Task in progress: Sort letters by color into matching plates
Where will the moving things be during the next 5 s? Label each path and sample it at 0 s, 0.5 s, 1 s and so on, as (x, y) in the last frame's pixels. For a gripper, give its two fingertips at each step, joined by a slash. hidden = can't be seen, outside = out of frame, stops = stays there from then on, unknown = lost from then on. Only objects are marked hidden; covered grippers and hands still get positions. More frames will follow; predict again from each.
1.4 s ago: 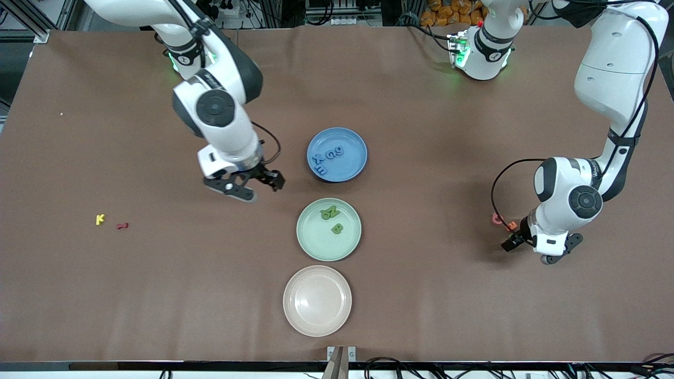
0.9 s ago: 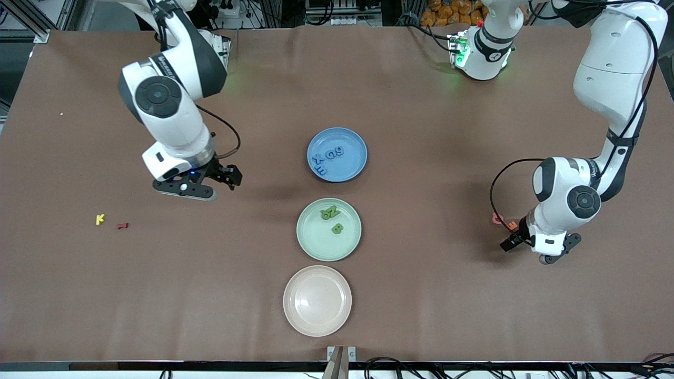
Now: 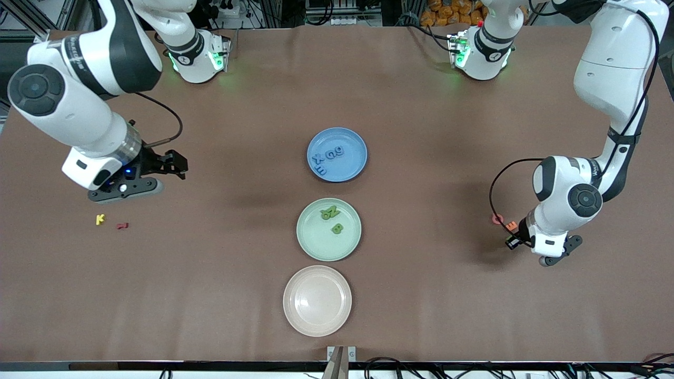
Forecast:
robot's left gripper: (510, 244)/(516, 240) (488, 259)/(494, 254) (444, 258)/(450, 253) (368, 235)/(374, 230) (331, 216)/(338, 213) (328, 222)/(335, 219) (329, 234)/(351, 223) (374, 239)/(402, 232) (413, 231)/(444, 228) (462, 194)/(496, 195) (509, 165)/(545, 164)
robot's right gripper: (145, 184)/(182, 176) (126, 174)/(166, 165) (102, 172)/(146, 164) (78, 173)/(120, 170) (71, 172)/(112, 172) (68, 177)/(106, 179) (62, 183)/(101, 185) (62, 181)/(102, 184) (62, 176)/(103, 178) stops

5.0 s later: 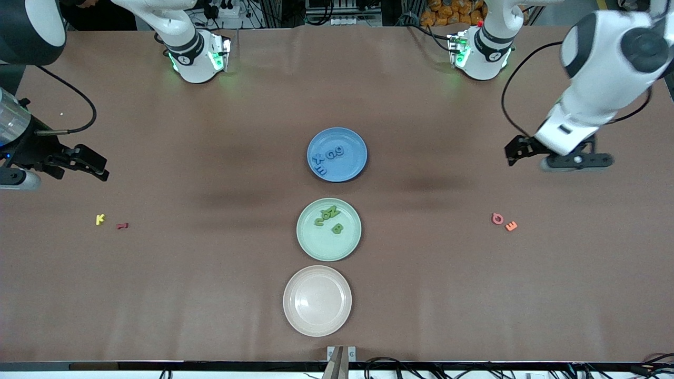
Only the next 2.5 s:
robot's left gripper: (511, 164)/(547, 163) (534, 155)/(575, 155) (539, 160)/(582, 162) (550, 154)/(594, 156) (544, 144)/(588, 146) (543, 142)/(587, 144)

